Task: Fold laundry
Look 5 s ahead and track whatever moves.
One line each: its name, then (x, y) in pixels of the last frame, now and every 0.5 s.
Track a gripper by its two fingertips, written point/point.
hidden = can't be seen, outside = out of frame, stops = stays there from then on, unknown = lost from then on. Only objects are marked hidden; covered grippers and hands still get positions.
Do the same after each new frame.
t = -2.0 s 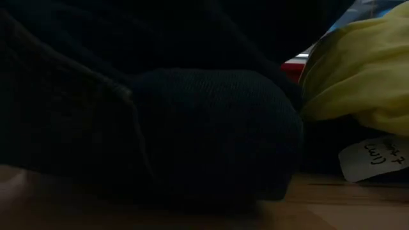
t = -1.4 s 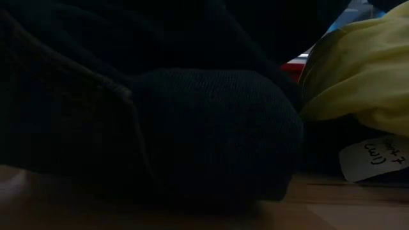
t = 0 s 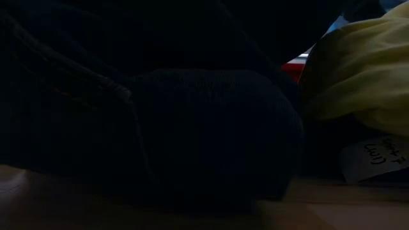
robot's left gripper: (163, 60)/(165, 53) (162, 55)/(163, 48) (161, 56)/(163, 49) (160, 58)/(161, 52) (146, 34)/(147, 29) (131, 29)/(132, 23) (134, 24)/(133, 16) (147, 34)/(145, 30) (150, 56)/(146, 54) (148, 52)/(144, 49) (145, 67)/(140, 65)
robot's right gripper: (203, 73)/(204, 83) (190, 88)/(193, 99) (178, 88)/(180, 100) (176, 84)/(176, 85) outside outside outside (226, 22)/(226, 29) (232, 33)/(231, 40) (229, 43)/(228, 49) (236, 50)/(234, 57)

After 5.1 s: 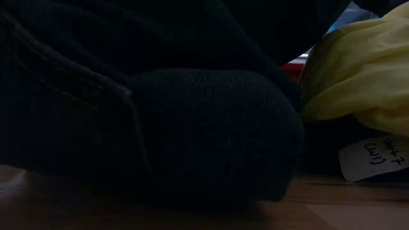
red garment: (292, 73) (292, 73) (292, 77) (292, 80) (292, 81) (292, 82) hidden hidden hidden hidden hidden
robot's left gripper: (145, 70)/(141, 68) (153, 70)/(152, 70) (155, 69)/(158, 71) (158, 54)/(161, 54) (162, 61)/(162, 60) (166, 81)/(166, 81) (164, 79)/(164, 79) (152, 79)/(152, 79) (150, 47)/(150, 47) (114, 2)/(114, 2) (109, 16)/(109, 16)
robot's right gripper: (240, 58)/(238, 64) (239, 78)/(240, 80) (238, 83)/(242, 83) (230, 66)/(235, 66) (233, 61)/(234, 62) (239, 78)/(240, 78) (236, 78)/(237, 78) (231, 72)/(231, 72) (231, 37)/(231, 37) outside outside

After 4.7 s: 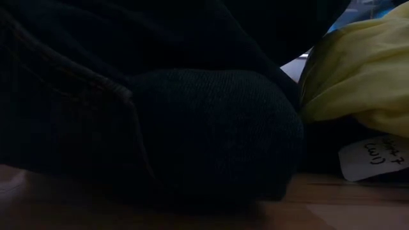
robot's left gripper: (106, 8)/(106, 8) (108, 15)/(108, 15) (107, 13)/(107, 13) (108, 12)/(108, 12) (110, 13)/(110, 13) (111, 16)/(111, 16) (112, 17)/(112, 17) (126, 45)/(126, 45) (158, 95)/(158, 95) (161, 127)/(161, 127) (169, 99)/(169, 99)
robot's right gripper: outside outside (144, 6)/(150, 37) (117, 65)/(131, 88) (149, 51)/(150, 51) (185, 53)/(186, 54) (206, 52)/(211, 58) (232, 27)/(236, 32) (228, 17)/(231, 20) (211, 10)/(215, 15) (209, 23)/(211, 26)

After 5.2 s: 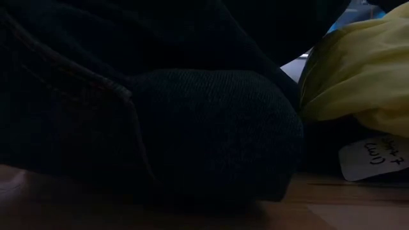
robot's left gripper: (163, 72)/(163, 72) (141, 6)/(141, 6) outside outside outside outside outside outside (140, 31)/(140, 31) (143, 85)/(143, 85) (153, 100)/(153, 100)
robot's right gripper: (204, 35)/(206, 38) (188, 92)/(189, 93) (185, 132)/(186, 132) (165, 125)/(165, 125) (161, 92)/(161, 92) (152, 83)/(156, 88) (146, 77)/(156, 90) (136, 64)/(146, 78) (157, 48)/(171, 60) (189, 39)/(202, 46) (171, 48)/(184, 58)

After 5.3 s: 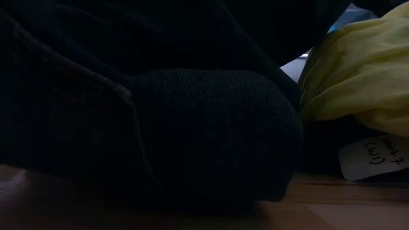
dark blue jeans: (171, 95) (171, 95) (171, 95) (172, 94) (172, 93) (175, 93) (179, 94) (183, 95) (185, 95) (183, 93) (182, 93)
yellow shirt: (363, 75) (363, 75) (363, 75) (363, 75) (362, 76) (358, 78) (349, 79) (340, 80) (335, 80) hidden hidden
robot's left gripper: (150, 108)/(150, 108) (160, 137)/(160, 137) (163, 97)/(163, 97) (148, 22)/(148, 22) (143, 17)/(143, 17) (140, 20)/(140, 20) (137, 22)/(137, 22) (134, 24)/(134, 24) (136, 23)/(136, 23) (136, 23)/(136, 23) (135, 26)/(135, 26)
robot's right gripper: (173, 63)/(187, 73) (216, 64)/(226, 72) (255, 76)/(263, 82) (247, 110)/(260, 120) (196, 62)/(196, 62) (193, 32)/(196, 40) (231, 87)/(242, 97) (219, 121)/(220, 122) (178, 6)/(178, 6) (198, 47)/(199, 49) (219, 47)/(231, 59)

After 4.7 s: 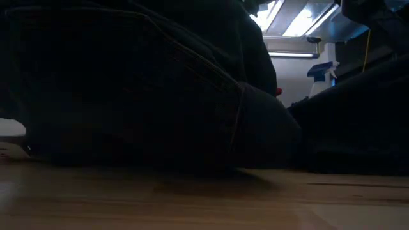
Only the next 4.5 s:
dark blue jeans: (182, 93) (182, 93) (182, 93) (182, 93) (181, 94) (181, 95) (181, 95) (181, 95) (181, 95) (174, 90)
robot's left gripper: (138, 25)/(138, 25) (132, 28)/(132, 28) (124, 32)/(124, 32) (124, 23)/(124, 23) (111, 16)/(111, 16) outside outside outside outside outside
robot's right gripper: (191, 37)/(197, 48) (230, 46)/(241, 54) (200, 19)/(214, 29) (221, 23)/(239, 30) (191, 38)/(212, 53) outside/(232, 14) (264, 34)/(276, 43) (314, 118)/(326, 124) (308, 134)/(310, 136) (252, 30)/(252, 30)

